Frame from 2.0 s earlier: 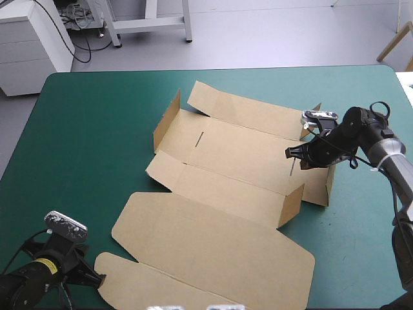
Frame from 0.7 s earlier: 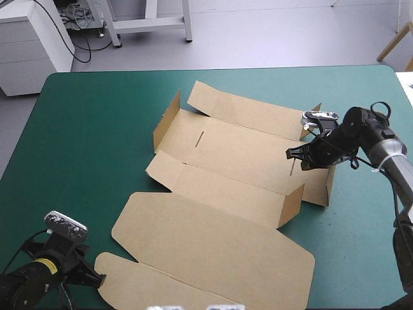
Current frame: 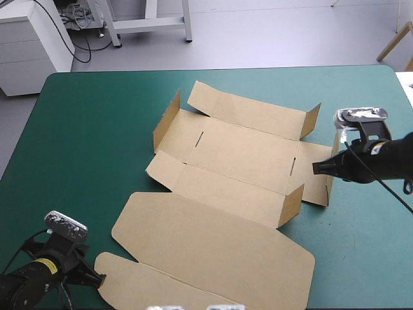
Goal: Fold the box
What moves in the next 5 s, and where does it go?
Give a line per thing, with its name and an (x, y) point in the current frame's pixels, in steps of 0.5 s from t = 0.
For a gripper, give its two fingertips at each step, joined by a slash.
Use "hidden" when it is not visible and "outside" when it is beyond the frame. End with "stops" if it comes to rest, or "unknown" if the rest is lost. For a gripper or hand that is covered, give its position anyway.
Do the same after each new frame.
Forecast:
brown cardboard box: (225, 207) (225, 207) (225, 207) (225, 207) (225, 207) (225, 207) (225, 207) (225, 207) (225, 207) (226, 206) (230, 199)
right gripper: (334, 172)/(336, 166) (353, 180)/(354, 172) (355, 191)/(356, 184) (338, 223)/(339, 217) (337, 227)/(339, 219) (334, 238)/(335, 217) (326, 234)/(326, 205) (310, 215)/(312, 191) (294, 208)/(296, 192) (279, 199)/(282, 190) (275, 178)/(278, 170)

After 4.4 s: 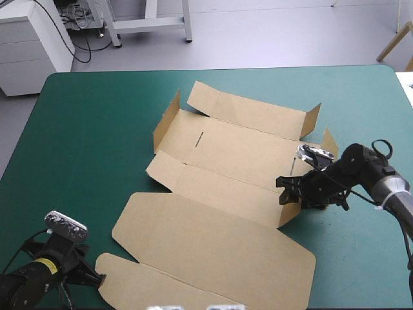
brown cardboard box: (225, 207) (229, 200) (234, 194) (238, 187) (209, 200) (194, 217) (187, 225) (182, 223) stops
left gripper: (88, 261)/(65, 248) (88, 261)/(65, 248) (88, 261)/(65, 248) (88, 261)/(65, 248) (90, 257)/(68, 245) (96, 243)/(82, 235) (99, 232)/(92, 228) (99, 233)/(92, 229) stops
right gripper: (280, 203)/(283, 193) (275, 181)/(279, 174) (271, 160)/(274, 154) (266, 138)/(269, 135) (227, 145)/(229, 141) (205, 155)/(207, 151) (194, 161)/(194, 157) (191, 161)/(191, 155) (194, 160)/(196, 146) (222, 164)/(225, 146) (289, 196)/(292, 179)

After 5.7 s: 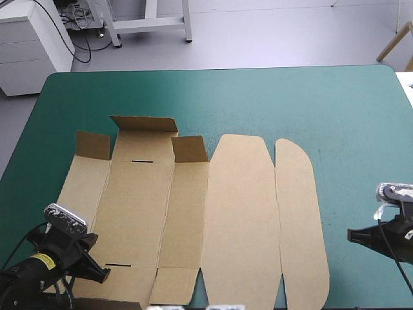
brown cardboard box: (182, 223) (182, 223) (182, 223) (182, 223) (182, 223) (182, 223) (182, 223) (182, 223) (182, 223) (184, 223) (198, 219)
left gripper: (97, 238)/(91, 234) (83, 204)/(78, 200) (62, 176)/(58, 171) (7, 176)/(3, 172) (21, 185)/(17, 187) (36, 195)/(32, 202) (51, 204)/(47, 218) (59, 211)/(55, 222) (66, 218)/(62, 226) (76, 223)/(71, 228) (90, 220)/(86, 224)
right gripper: (378, 238)/(381, 223) (372, 242)/(375, 227) (366, 245)/(368, 231) (356, 244)/(359, 232) (355, 245)/(357, 233) (353, 245)/(355, 234) stops

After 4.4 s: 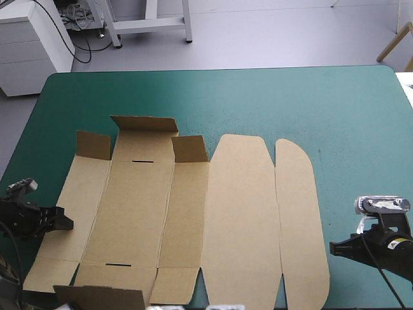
brown cardboard box: (182, 223) (196, 220) (209, 216) (213, 216) (214, 216) (215, 215) (214, 204) (222, 194) (239, 207) (246, 214) (250, 218)
left gripper: (73, 224)/(68, 229) (88, 221)/(83, 225) (102, 217)/(98, 222) (108, 217)/(104, 222) (111, 219)/(108, 223) (112, 217)/(108, 221) (113, 192)/(109, 195) (131, 147)/(128, 146) (170, 133)/(168, 129) (197, 133)/(196, 128) (211, 138)/(211, 132)

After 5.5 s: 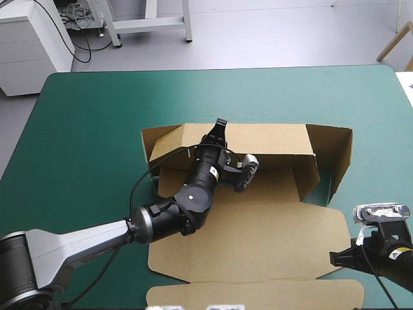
right gripper: (351, 251)/(352, 240) (347, 246)/(349, 231) (333, 249)/(334, 225) (336, 226)/(336, 200) (351, 136)/(352, 111) (337, 115)/(337, 92) (330, 127)/(330, 106) (326, 144)/(325, 126) (323, 166)/(323, 147) (321, 187)/(318, 169) (319, 190)/(312, 172)

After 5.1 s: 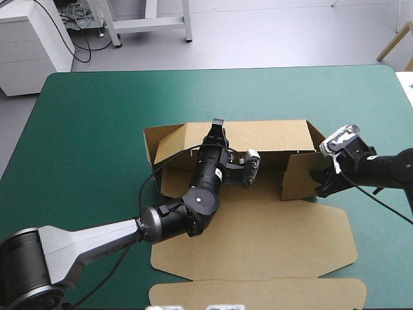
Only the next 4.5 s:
brown cardboard box: (248, 216) (247, 216) (247, 215) (247, 215) (245, 215) (245, 217) (251, 209) (257, 198) (256, 193) (255, 190)
left gripper: (216, 136)/(217, 130) (216, 136)/(217, 130) (215, 135)/(216, 129) (213, 139)/(213, 128) (226, 160)/(227, 139) (236, 182)/(239, 156) (196, 87)/(148, 88) (130, 104)/(89, 90) (115, 118)/(79, 104) (103, 132)/(72, 120)
right gripper: (318, 190)/(310, 172) (306, 187)/(298, 171) (303, 178)/(297, 163) (299, 166)/(297, 158) (296, 164)/(296, 158) (296, 163)/(296, 158) (300, 151)/(301, 146) (293, 127)/(295, 123) (291, 120)/(293, 116) (289, 115)/(291, 111)

